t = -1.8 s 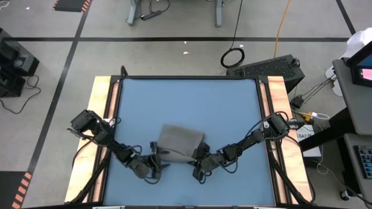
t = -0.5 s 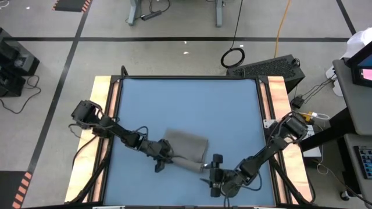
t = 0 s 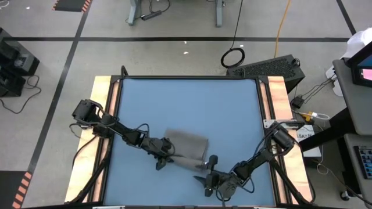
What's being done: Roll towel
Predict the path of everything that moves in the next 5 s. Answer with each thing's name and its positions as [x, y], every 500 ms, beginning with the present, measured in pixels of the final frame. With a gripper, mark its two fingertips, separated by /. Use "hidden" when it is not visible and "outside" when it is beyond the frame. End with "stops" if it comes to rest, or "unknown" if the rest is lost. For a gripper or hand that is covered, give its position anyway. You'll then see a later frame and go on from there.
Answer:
robot's left gripper: [172, 160]/[172, 161] [172, 160]/[172, 161] [173, 158]/[173, 159] [176, 149]/[176, 155] [169, 152]/[169, 162] [170, 150]/[170, 157] [171, 162]/[172, 164] [174, 160]/[174, 161] [174, 160]/[174, 161] [175, 152]/[176, 156] [171, 151]/[171, 162]
robot's right gripper: [194, 175]/[195, 166] [191, 171]/[193, 162] [192, 165]/[196, 156] [194, 162]/[196, 159] [196, 162]/[197, 159] [195, 164]/[196, 161] [200, 175]/[200, 170] [202, 186]/[203, 174] [196, 173]/[198, 164] [197, 165]/[199, 162] [198, 166]/[199, 164]

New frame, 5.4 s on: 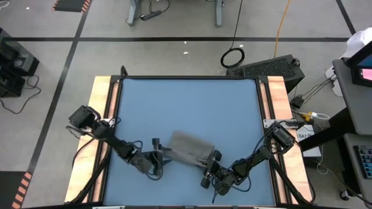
grey towel: [189, 150] [189, 151] [189, 152] [189, 152] [189, 155] [190, 157] [190, 157] [190, 157] stops
robot's left gripper: [172, 150]/[172, 160] [174, 149]/[174, 157] [173, 156]/[172, 163] [174, 152]/[174, 164] [175, 158]/[174, 163] [174, 163]/[174, 164] [175, 162]/[175, 164] [175, 162]/[175, 164] [177, 155]/[177, 161] [173, 159]/[172, 169] [175, 154]/[174, 165]
robot's right gripper: [198, 165]/[199, 164] [198, 166]/[199, 164] [198, 168]/[199, 166] [198, 168]/[199, 166] [198, 168]/[199, 166] [203, 183]/[203, 173] [197, 177]/[198, 167] [196, 174]/[198, 165] [199, 169]/[200, 168] stops

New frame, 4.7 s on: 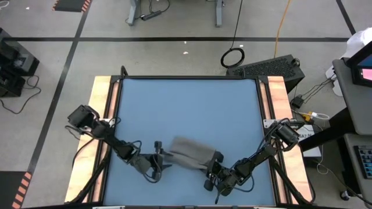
grey towel: [191, 154] [192, 155] [193, 156] [194, 155] [194, 155] [194, 155] [195, 153] [195, 153] [196, 153] [195, 159] [196, 159]
robot's left gripper: [173, 157]/[172, 166] [175, 153]/[174, 164] [177, 160]/[177, 161] [179, 158]/[179, 158] [179, 158]/[179, 158] [180, 156]/[180, 157] [183, 150]/[181, 160] [178, 150]/[177, 161] [181, 150]/[180, 157] [178, 162]/[178, 163] [179, 160]/[179, 161]
robot's right gripper: [201, 168]/[202, 166] [201, 168]/[202, 166] [202, 174]/[203, 169] [205, 188]/[205, 178] [201, 175]/[203, 167] [201, 170]/[204, 162] [204, 166]/[207, 161] [204, 165]/[206, 162] [204, 166]/[206, 162] [209, 180]/[210, 172] [202, 182]/[203, 173]

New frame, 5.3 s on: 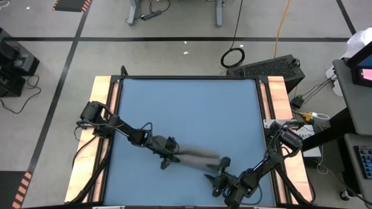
grey towel: [196, 158] [197, 154] [197, 154] [197, 154] [197, 155] [197, 157] [198, 157] [199, 156] [199, 154] [199, 151] [199, 151]
robot's left gripper: [179, 160]/[179, 161] [181, 153]/[181, 158] [180, 156]/[178, 165] [179, 149]/[179, 158] [180, 150]/[179, 159] [180, 155]/[180, 157] [180, 154]/[180, 156] [181, 153]/[181, 155] [182, 152]/[182, 154] [186, 142]/[185, 150] [184, 142]/[184, 151]
robot's right gripper: [204, 174]/[206, 166] [208, 164]/[212, 157] [209, 164]/[211, 159] [208, 164]/[210, 160] [208, 164]/[210, 160] [210, 173]/[212, 165] [209, 178]/[209, 170] [207, 170]/[208, 162] [210, 160]/[213, 153] stops

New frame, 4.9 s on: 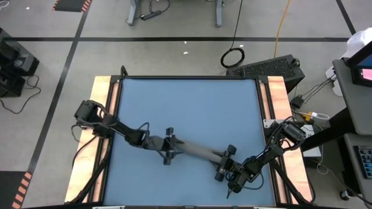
robot's left gripper: [184, 144]/[184, 153] [185, 141]/[184, 149] [184, 144]/[183, 152] [183, 145]/[182, 153] [183, 145]/[182, 152] [183, 145]/[182, 153] [184, 142]/[182, 150] [195, 152]/[194, 156] [189, 149]/[189, 150] [195, 156]/[195, 156] [194, 157]/[194, 157]
robot's right gripper: [210, 161]/[214, 154] [210, 161]/[214, 154] [210, 163]/[214, 155] [208, 170]/[212, 158] [206, 162]/[209, 155] [204, 159]/[204, 159] [204, 159]/[204, 159] [204, 159]/[204, 159] [205, 160]/[205, 160] [200, 155]/[200, 155] [198, 153]/[198, 153]

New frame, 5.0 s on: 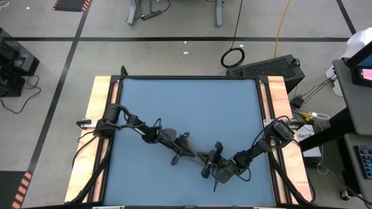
robot's left gripper: [194, 157]/[194, 157] [192, 144]/[192, 144] [181, 131]/[181, 132] [165, 126]/[165, 126] [163, 123]/[163, 124] [160, 120]/[160, 120] [157, 113]/[157, 113] [153, 108]/[153, 108] [151, 106]/[151, 106] [151, 112]/[151, 112] [151, 115]/[151, 115]
robot's right gripper: [198, 153]/[198, 153] [204, 148]/[204, 148] [221, 143]/[221, 143] [224, 136]/[224, 136] [226, 139]/[226, 139] [229, 136]/[229, 136] [235, 130]/[235, 130] [235, 128]/[235, 128] [234, 124]/[234, 124] stops

